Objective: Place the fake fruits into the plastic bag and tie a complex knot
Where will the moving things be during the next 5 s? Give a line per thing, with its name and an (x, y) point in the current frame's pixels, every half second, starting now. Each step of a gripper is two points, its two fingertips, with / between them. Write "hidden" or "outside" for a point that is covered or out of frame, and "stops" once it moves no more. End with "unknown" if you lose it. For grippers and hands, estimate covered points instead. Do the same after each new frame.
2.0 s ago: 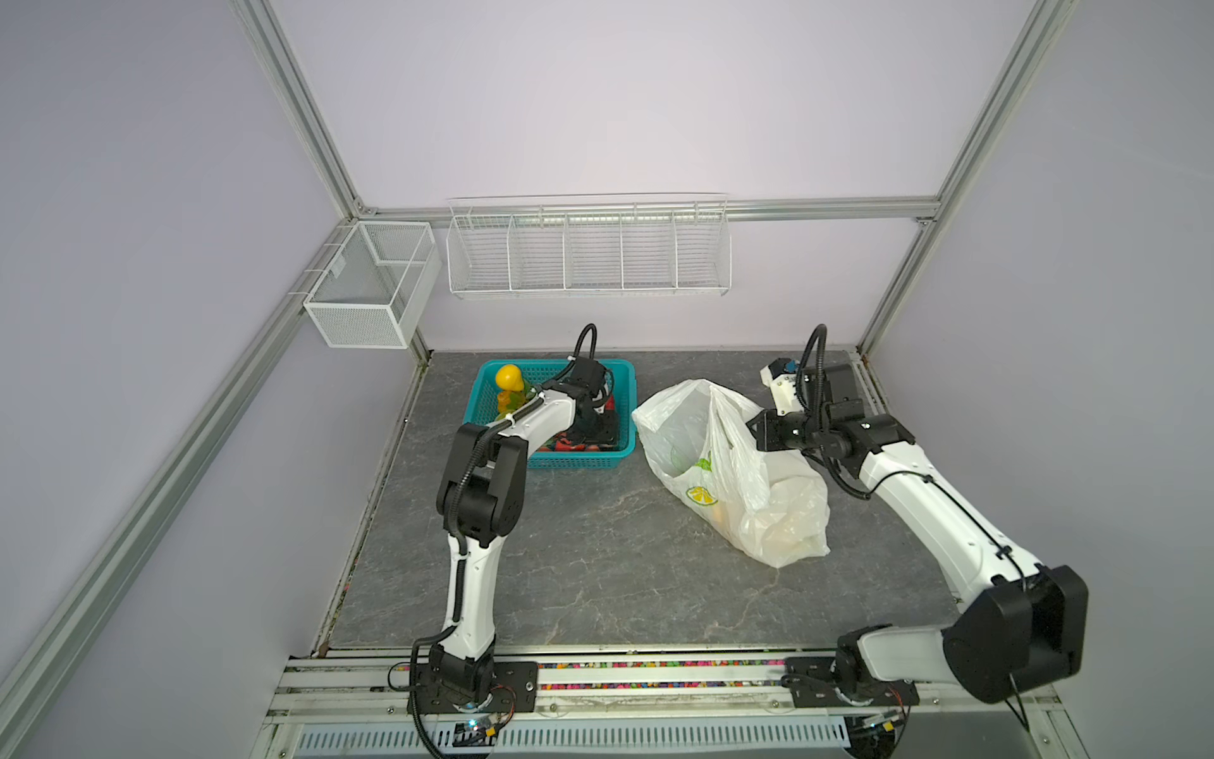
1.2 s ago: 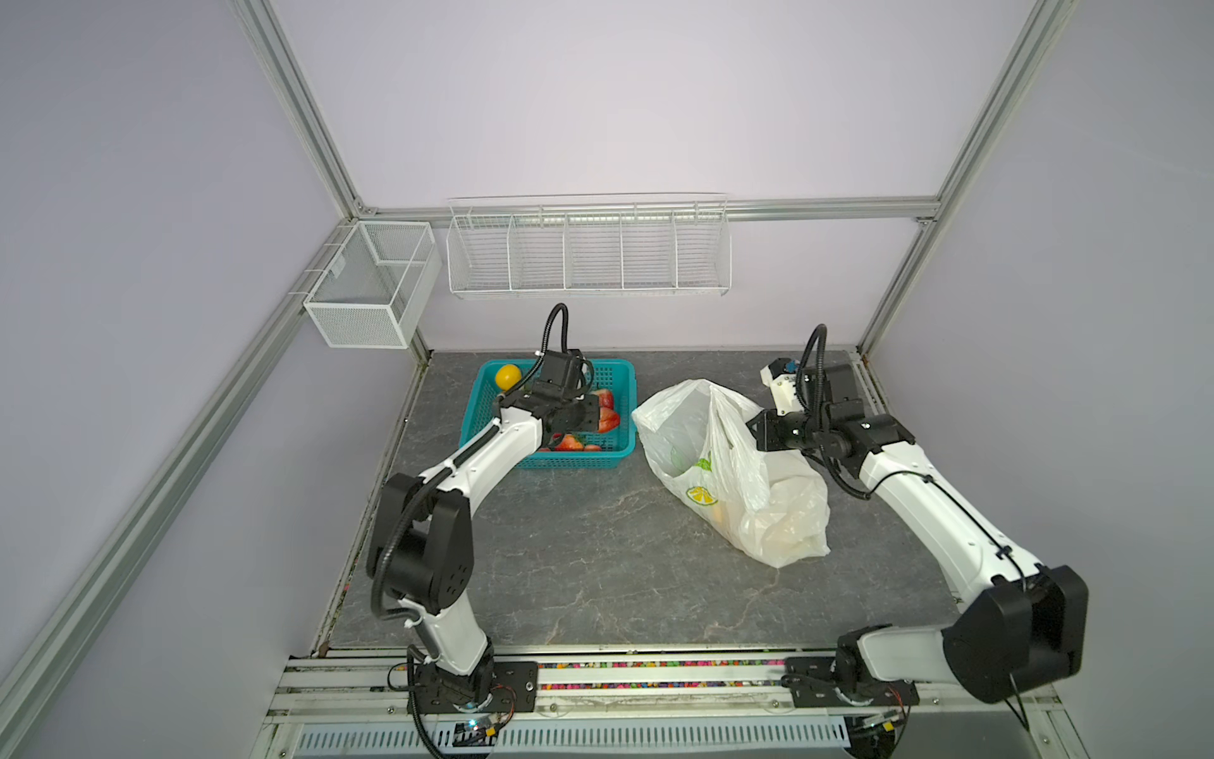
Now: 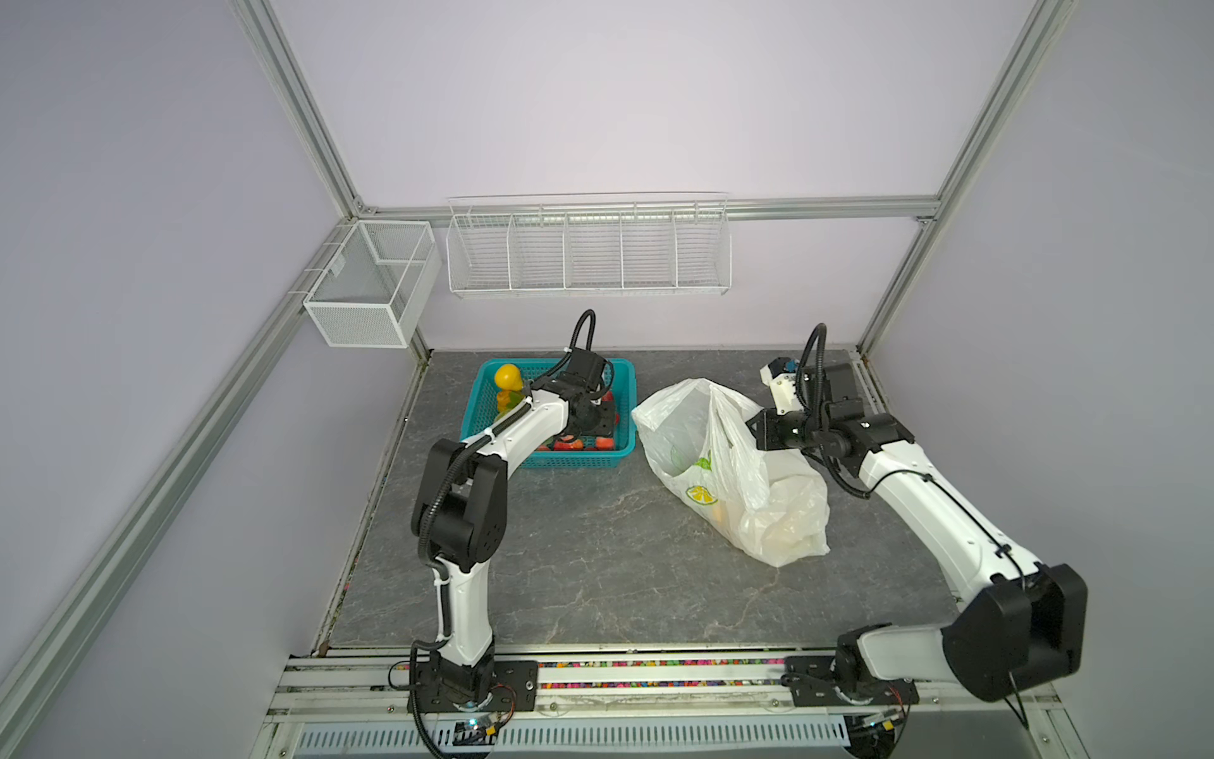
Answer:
small red fruit with stem: (603, 442) hidden hidden hidden hidden hidden hidden hidden hidden (687, 461) (687, 461)
robot's left gripper: (590, 426)/(613, 428) (592, 443)/(616, 446) (597, 447)/(614, 449) (591, 432)/(606, 434) (600, 461)/(615, 466) (663, 439)/(677, 447) (700, 442)/(715, 448) (693, 443)/(720, 458) (671, 442)/(703, 461) (631, 462)/(659, 478) (558, 424)/(588, 423)

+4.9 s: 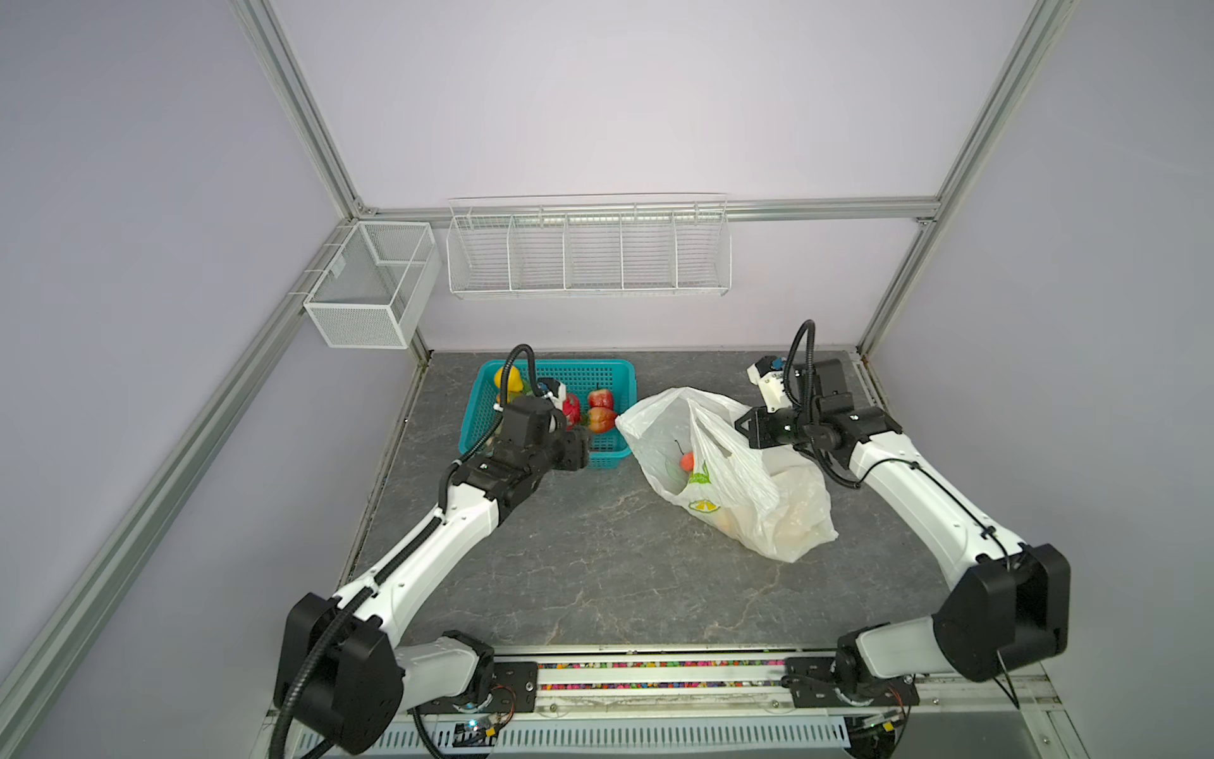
red-orange fake peach: (599, 417) (599, 417) hidden hidden hidden hidden (666, 433) hidden hidden hidden (694, 463)
robot's left gripper: (559, 433)/(591, 435) (583, 416)/(611, 416) (587, 417)/(619, 420) (588, 418)/(619, 423) (587, 417)/(610, 420) (568, 427)/(591, 428) (644, 441)/(664, 446) (679, 425)/(699, 429) (712, 438)/(742, 445) (690, 438)/(724, 451) (630, 458)/(659, 471)

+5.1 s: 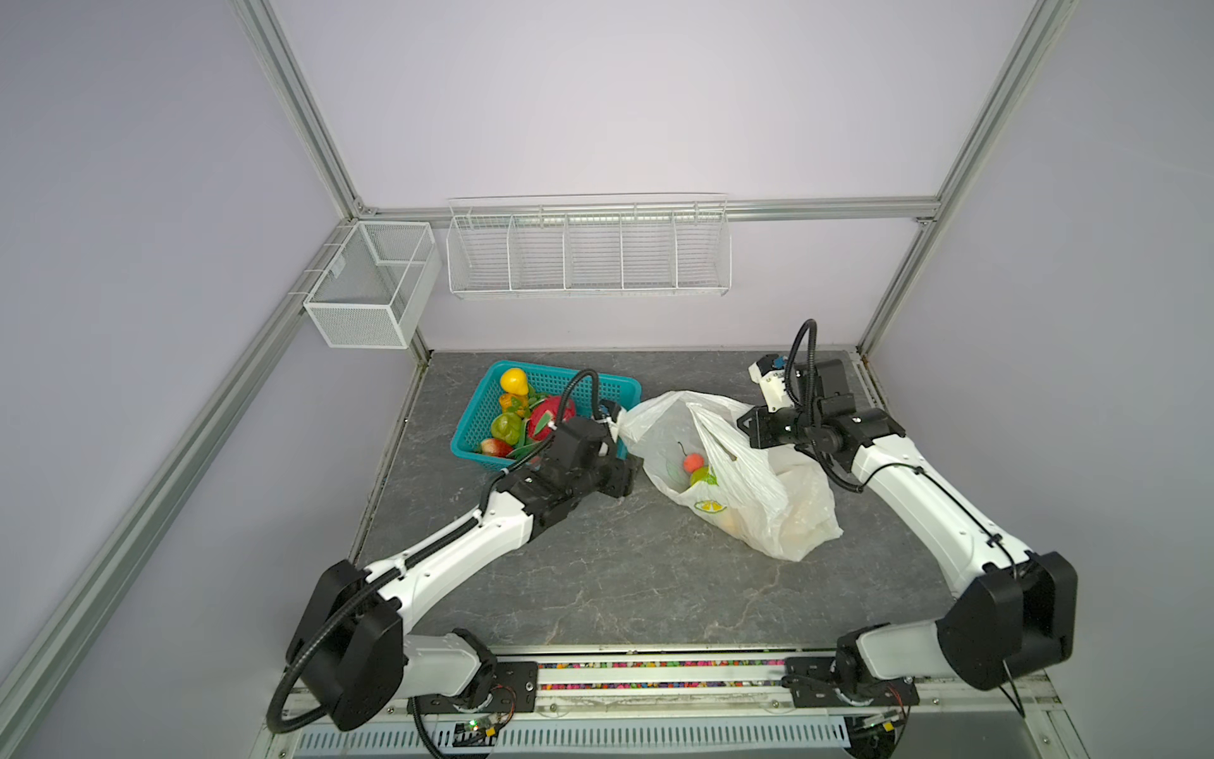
white plastic bag with lemon print: (732, 474) (732, 474) (732, 474) (732, 474) (732, 474) (732, 474) (744, 477) (747, 480) (743, 478) (712, 472) (708, 470)
red fake strawberry: hidden (565, 457) (565, 457) hidden (560, 454) (634, 474) hidden hidden (679, 469) hidden hidden
robot's left gripper: (610, 451)/(640, 462) (550, 435)/(583, 436) (548, 451)/(582, 456) (554, 460)/(583, 465) (554, 443)/(580, 445) (619, 467)/(643, 478) (682, 429)/(705, 436) (691, 440)/(724, 452) (667, 428)/(700, 441) (615, 450)/(643, 462) (640, 462)/(664, 476)

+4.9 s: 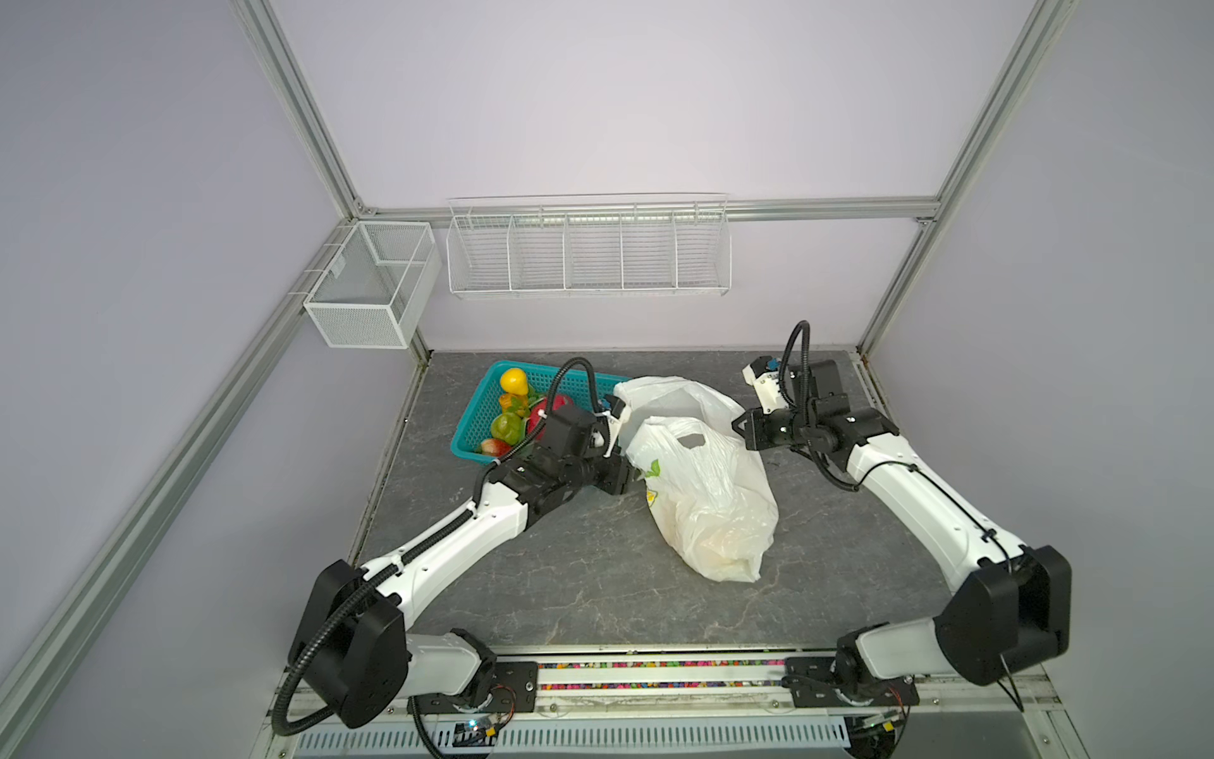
white plastic bag with lemon print: (700, 474) (740, 452) stops
robot's left gripper: (621, 452)/(646, 464) (701, 462)/(726, 482) (647, 462)/(676, 480) (618, 465)/(653, 489) (565, 446)/(599, 453) (568, 442)/(598, 443) (575, 469)/(601, 471) (584, 475)/(601, 476) (581, 461)/(595, 462) (585, 470)/(600, 472) (657, 455)/(670, 459)
robot's right gripper: (733, 425)/(734, 425) (735, 385)/(736, 385) (733, 402)/(734, 401) (742, 397)/(743, 397) stops

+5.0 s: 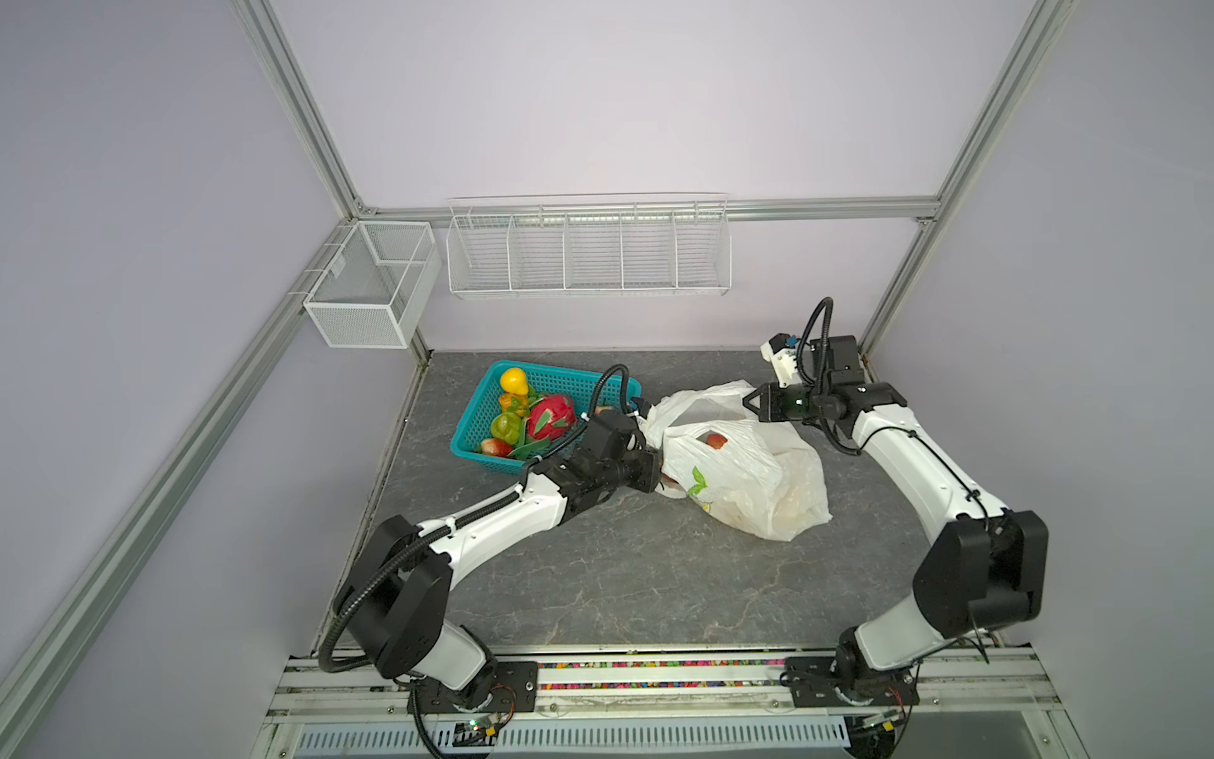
robot's left gripper: (655, 458)/(668, 462) (682, 438)/(696, 439) (682, 435)/(714, 441) (645, 432)/(672, 442) (605, 431)/(634, 445) (610, 426)/(643, 443) (648, 410)/(658, 415) (659, 412)/(659, 412) (657, 423)/(657, 423) stops
robot's right gripper: (744, 402)/(744, 402) (741, 403)/(742, 403) (742, 402)/(742, 402) (743, 403)/(743, 403) (743, 403)/(744, 403) (743, 403)/(744, 403) (743, 401)/(744, 401) (711, 371)/(734, 369) (715, 424)/(749, 403) (675, 489)/(698, 454) (671, 514)/(693, 465)

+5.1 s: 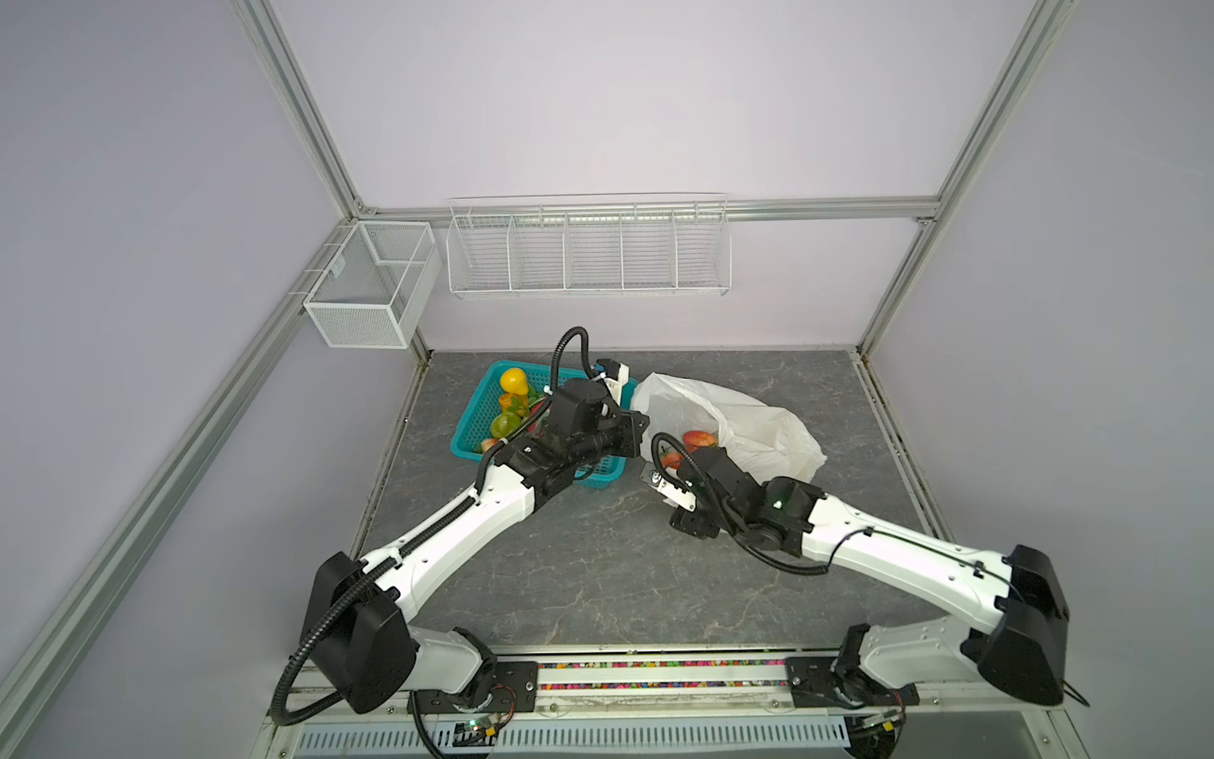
white plastic bag with lemon print: (726, 440) (723, 444) (719, 435) (698, 438) (702, 461) stops
robot's left gripper: (647, 421)/(647, 421) (631, 414)/(632, 414) (639, 390)/(640, 390) (619, 364)/(619, 364) (625, 391)/(625, 391) (628, 392)/(628, 392) (627, 396)/(627, 396) (622, 398)/(631, 398) (599, 390)/(634, 417) (627, 372)/(653, 418) (654, 389)/(660, 402)
robot's right gripper: (677, 507)/(694, 468) (706, 457)/(706, 456) (784, 363)/(785, 362) (812, 349)/(812, 349) (793, 372)/(813, 370) (716, 379)/(763, 342) (637, 451)/(659, 409) (638, 433)/(641, 427) (656, 432)/(656, 432) stops

